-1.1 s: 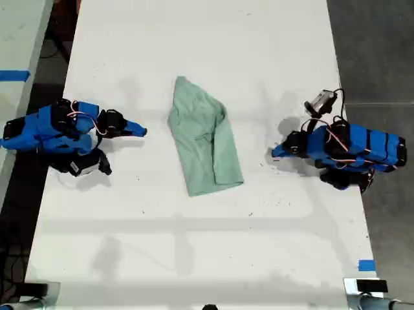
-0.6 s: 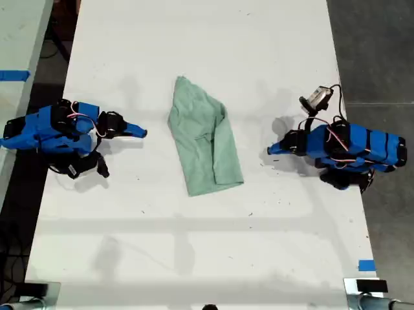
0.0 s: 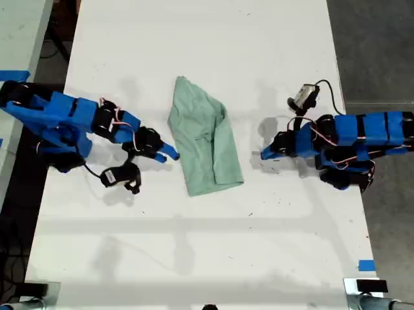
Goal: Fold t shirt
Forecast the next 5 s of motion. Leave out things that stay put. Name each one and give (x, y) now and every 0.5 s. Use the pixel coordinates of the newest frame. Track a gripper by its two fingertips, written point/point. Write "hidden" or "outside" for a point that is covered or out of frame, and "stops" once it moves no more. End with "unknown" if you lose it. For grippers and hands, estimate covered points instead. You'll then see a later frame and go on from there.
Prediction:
green t-shirt: (205, 139) (206, 139) (206, 140) (204, 148) (204, 135) (207, 121) stops
robot's left gripper: (171, 161)/(177, 159) (197, 191)/(201, 191) (199, 191)/(199, 191) (186, 194)/(186, 195) (191, 155)/(191, 155) (182, 92)/(194, 86) (161, 75)/(162, 75) (149, 137)/(149, 137) (146, 133)/(146, 133) stops
robot's right gripper: (264, 154)/(265, 154) (253, 162)/(260, 164) (242, 173)/(250, 173) (234, 190)/(236, 190) (215, 148)/(216, 148) (228, 93)/(239, 100) (264, 91)/(266, 92) (275, 153)/(276, 153) (273, 151)/(274, 152) stops

